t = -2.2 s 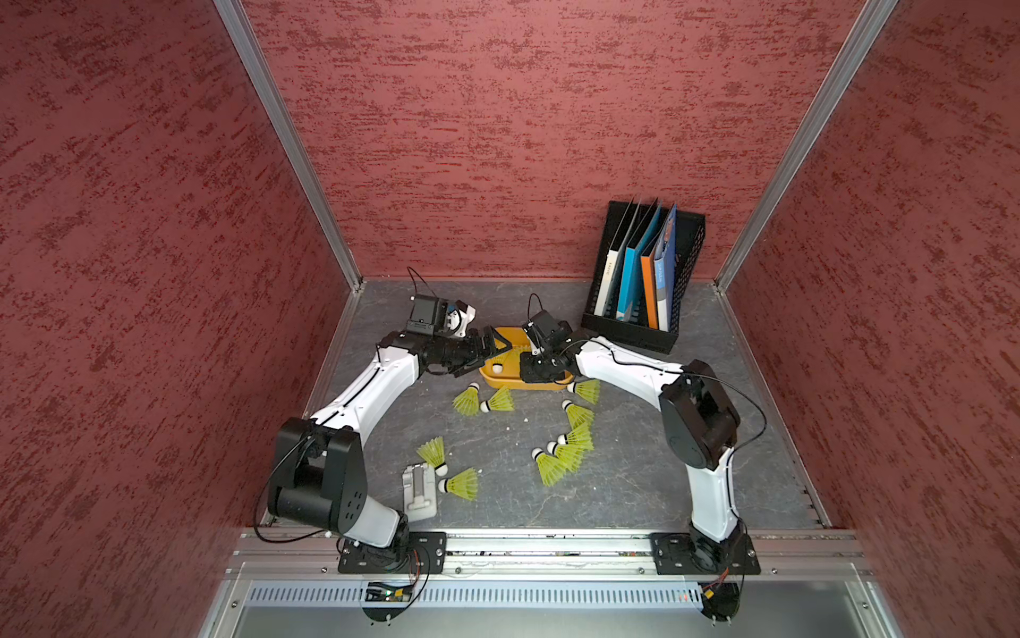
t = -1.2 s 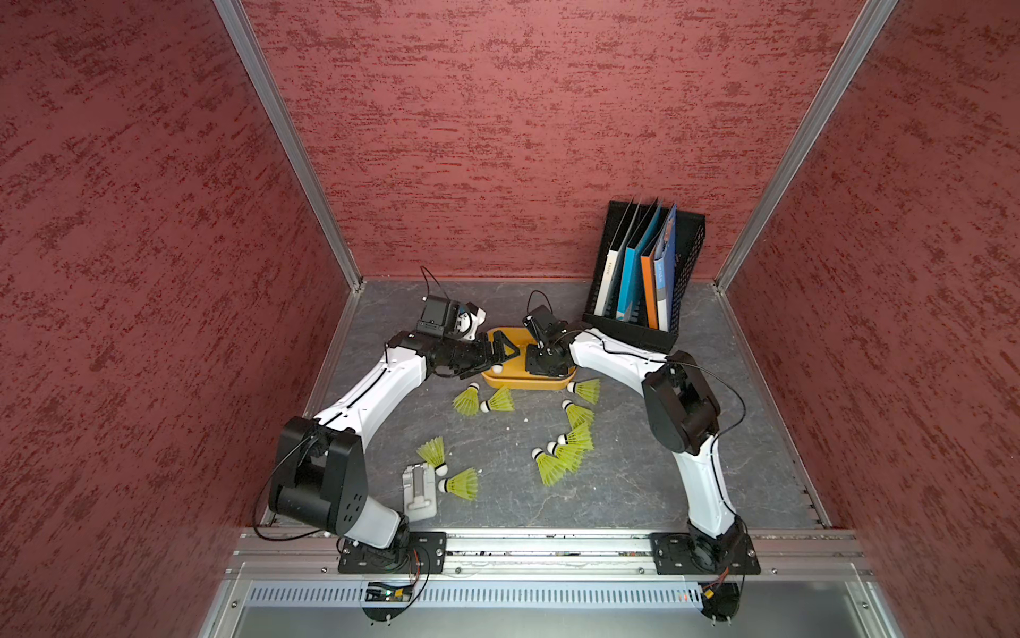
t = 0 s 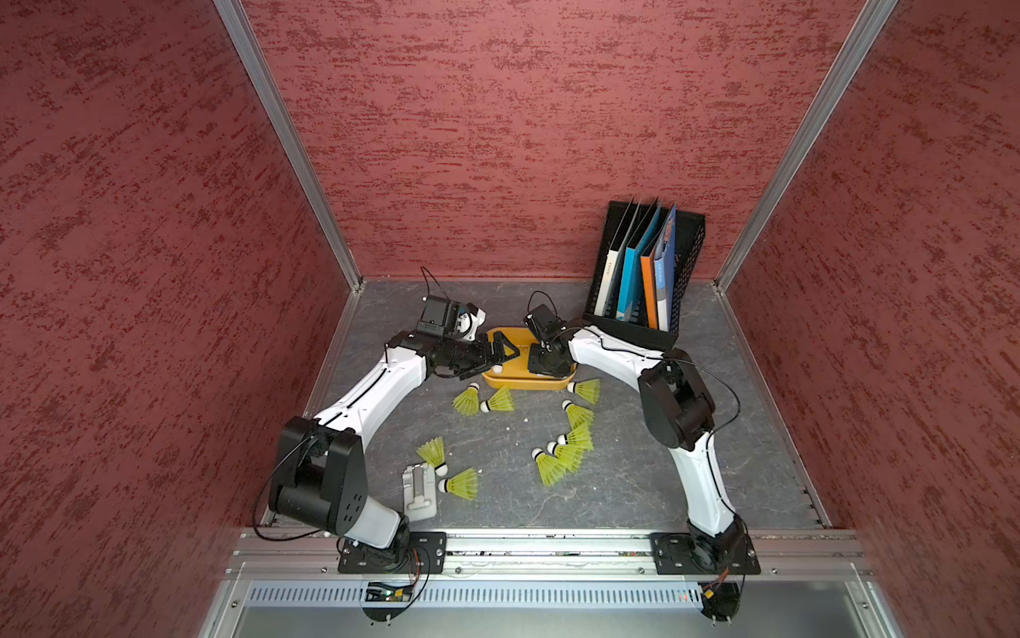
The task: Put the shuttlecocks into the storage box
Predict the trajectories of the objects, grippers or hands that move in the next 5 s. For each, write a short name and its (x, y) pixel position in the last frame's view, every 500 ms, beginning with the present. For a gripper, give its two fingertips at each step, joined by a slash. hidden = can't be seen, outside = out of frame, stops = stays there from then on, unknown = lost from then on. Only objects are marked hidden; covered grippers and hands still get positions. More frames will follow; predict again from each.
robot's left gripper: (491, 366)/(519, 354) (490, 366)/(518, 354) (486, 374)/(515, 361) (503, 404)/(537, 405) (521, 427)/(546, 451) (530, 418)/(549, 447) (545, 415)/(557, 440) (562, 414)/(572, 437) (565, 416)/(573, 438) (564, 423)/(570, 443) (565, 430)/(569, 448)
robot's right gripper: (536, 366)/(551, 369) (535, 362)/(549, 365) (531, 353)/(546, 355) (539, 366)/(564, 363) (575, 387)/(607, 387) (589, 397)/(617, 400) (600, 400)/(628, 406) (600, 412)/(634, 429) (607, 429)/(638, 452) stops

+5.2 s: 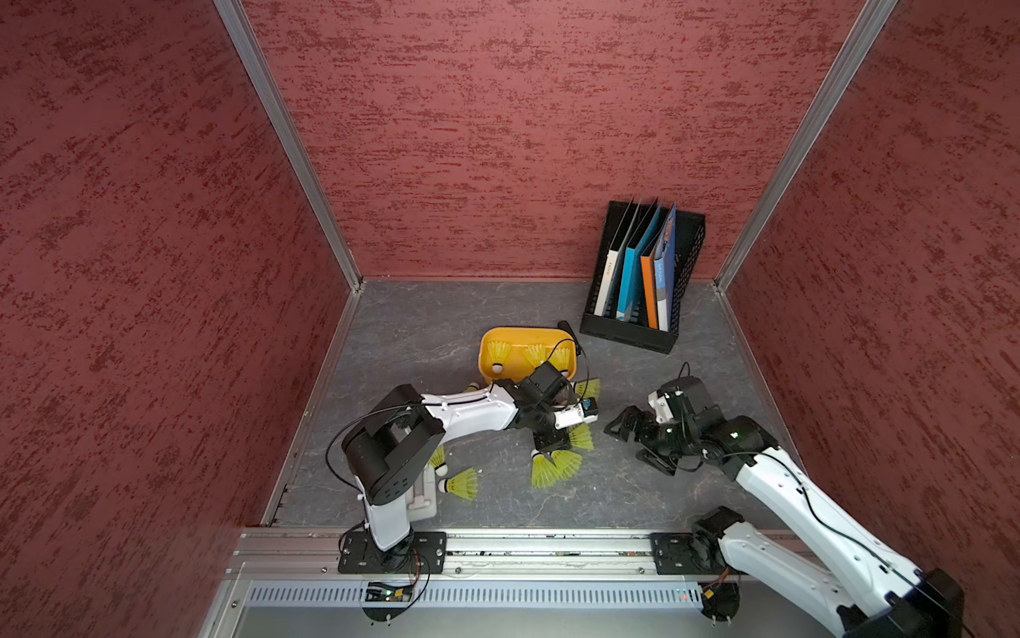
yellow shuttlecock: (579, 437) (579, 437) (579, 437) (579, 438) (583, 434) (571, 387) (541, 353) (513, 357) (504, 362) stops
robot's left gripper: (565, 430)/(569, 448) (562, 434)/(566, 451) (565, 437)/(568, 450) (567, 438)/(569, 448) (572, 438)/(575, 448) (565, 401)/(571, 410) (528, 354)/(537, 355) (517, 372)/(526, 370) stops
robot's right gripper: (605, 431)/(636, 456) (604, 431)/(634, 457) (603, 430)/(633, 456) (603, 430)/(633, 456) (606, 427)/(635, 452) (600, 388)/(628, 406) (575, 361)/(605, 376) (568, 358)/(598, 372) (551, 346)/(580, 358) stops

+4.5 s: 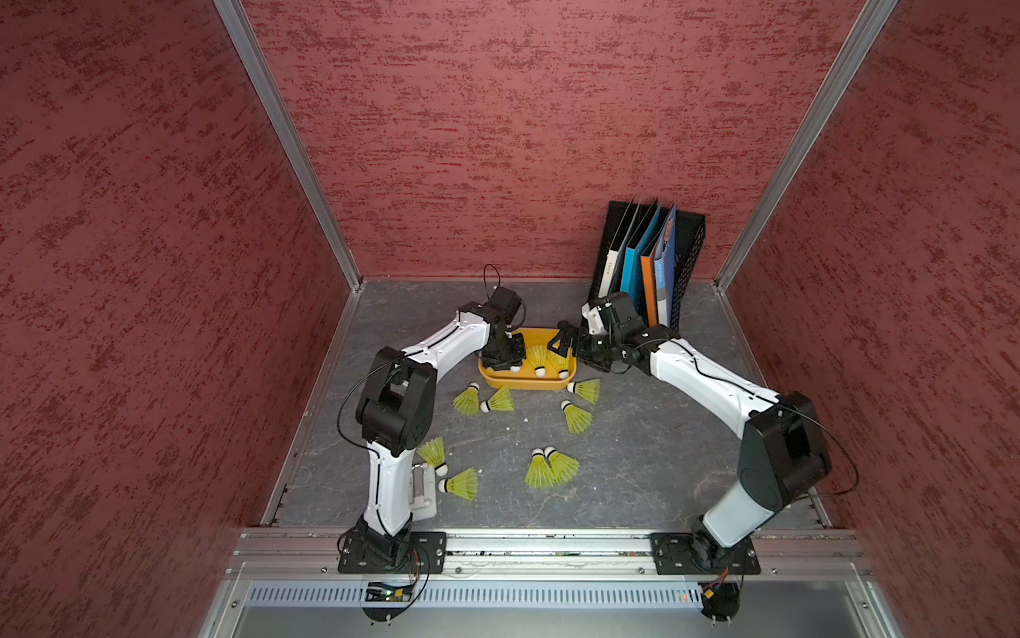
robot's left gripper: (511, 367)/(520, 364) (509, 371)/(522, 368) (508, 371)/(522, 368) (512, 363)/(524, 361) (510, 362)/(523, 361) (522, 375)/(535, 372) (532, 372)/(541, 369) (523, 373)/(533, 370) (526, 372)/(537, 370) (501, 358)/(511, 355) (500, 366)/(502, 366)

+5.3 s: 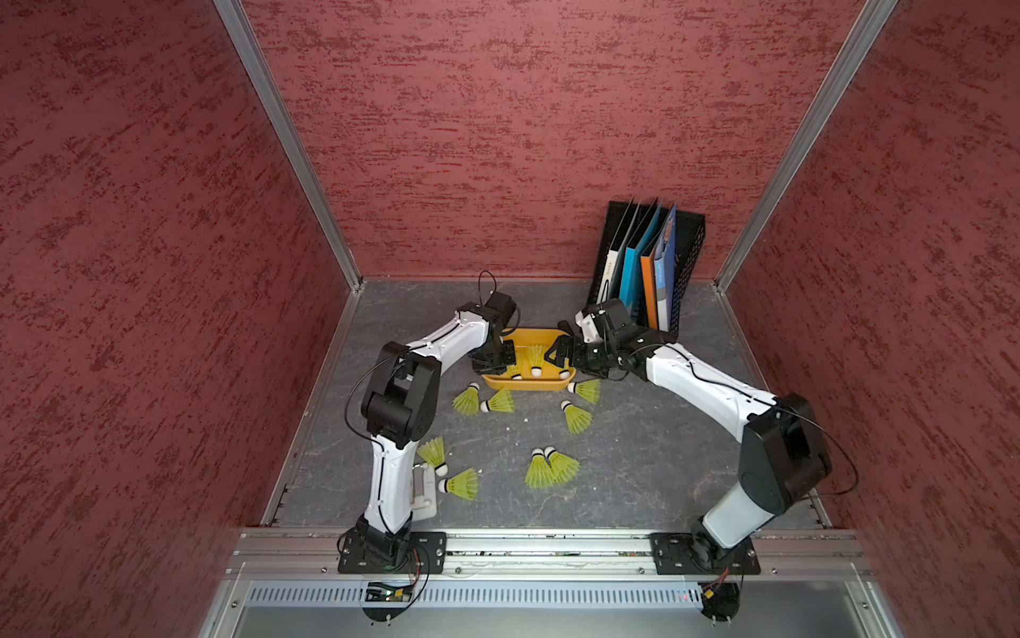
robot's left gripper: (501, 372)/(502, 372) (504, 363)/(505, 363) (506, 362)/(507, 362) (501, 365)/(512, 364) (490, 360)/(516, 353) (459, 396)/(497, 382) (453, 421)/(490, 407) (448, 426)/(484, 412) (420, 446)/(460, 428) (395, 444)/(438, 425) (373, 475)/(417, 452)
robot's right gripper: (546, 357)/(576, 366) (545, 358)/(575, 367) (545, 358)/(576, 367) (547, 358)/(578, 366) (548, 373)/(579, 375) (527, 415)/(560, 404) (531, 421)/(570, 416) (531, 430)/(561, 414) (490, 436)/(517, 420) (467, 430)/(488, 412) (442, 479)/(462, 461)

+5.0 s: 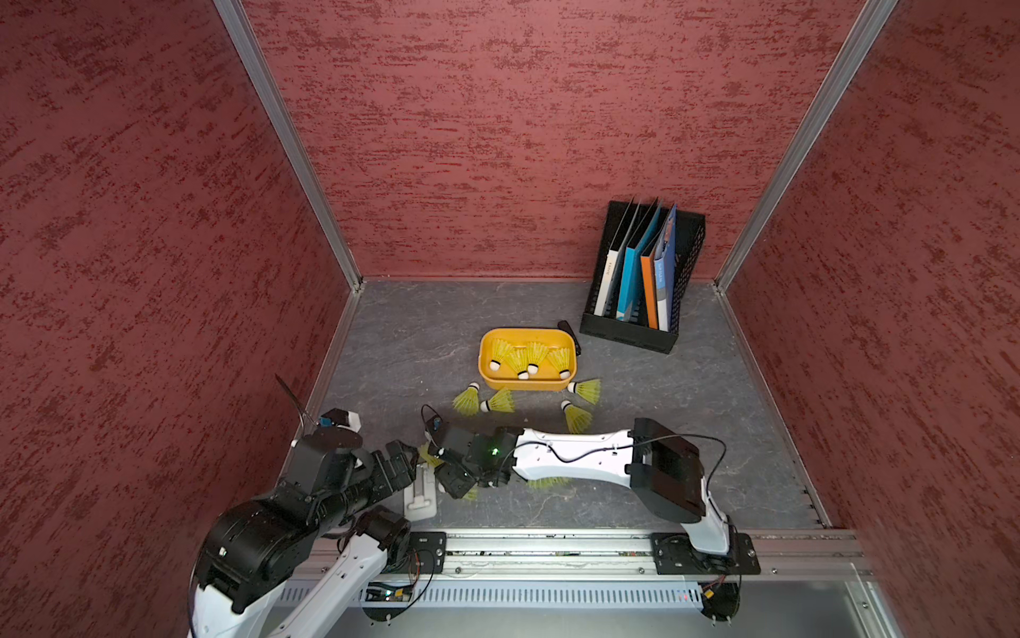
yellow shuttlecock: (433, 456) (433, 456) (433, 456) (432, 456) (432, 456) (448, 440) (495, 375) (529, 352) (535, 357) stops
robot's left gripper: (373, 475)/(417, 452) (377, 502)/(420, 477) (379, 505)/(421, 478) (379, 505)/(421, 478) (379, 505)/(421, 478) (387, 504)/(429, 478) (437, 446)/(476, 428) (471, 402)/(505, 387) (482, 386)/(514, 372) (488, 379)/(519, 365) (488, 379)/(519, 364)
robot's right gripper: (442, 479)/(462, 461) (433, 472)/(451, 458) (437, 473)/(452, 462) (437, 469)/(449, 461) (440, 468)/(448, 462) (454, 459)/(463, 453) (503, 385)/(513, 383) (533, 368)/(542, 368) (539, 371)/(548, 371) stops

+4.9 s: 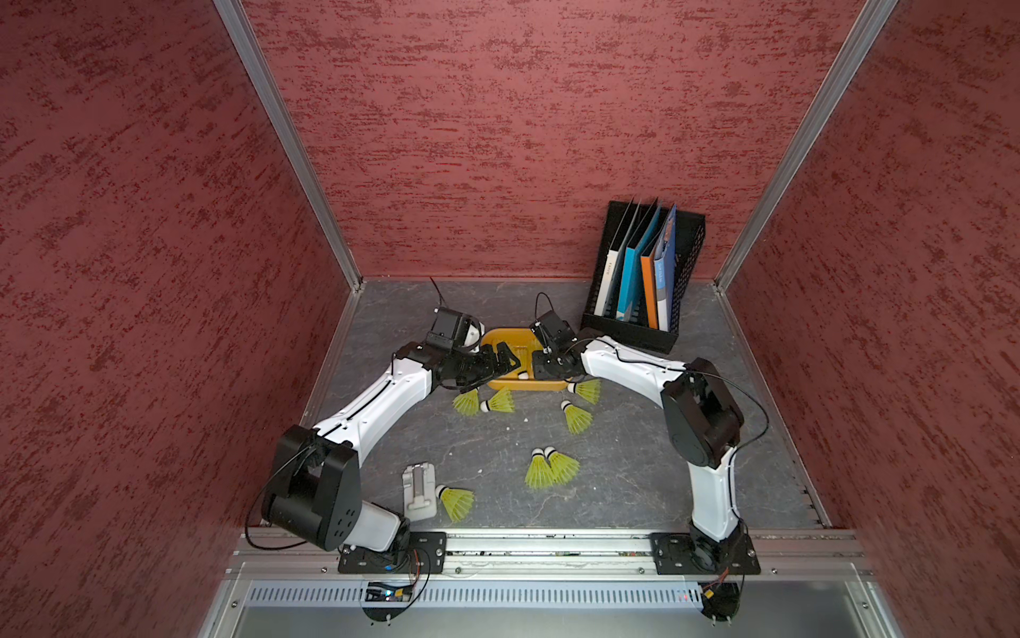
robot's left gripper: (488, 379)/(519, 364) (489, 378)/(520, 364) (489, 379)/(521, 365) (488, 386)/(522, 377) (516, 406)/(548, 422) (524, 410)/(550, 433) (512, 427)/(529, 453) (529, 407)/(544, 431) (550, 387)/(562, 416) (557, 389)/(565, 420) (567, 394)/(573, 425)
robot's right gripper: (539, 369)/(553, 368) (538, 368)/(553, 368) (540, 365)/(559, 366) (547, 361)/(566, 362) (572, 384)/(592, 383) (590, 404)/(608, 405) (597, 410)/(615, 412) (598, 414)/(615, 416) (604, 404)/(622, 408) (608, 405)/(625, 410) (612, 407)/(629, 413)

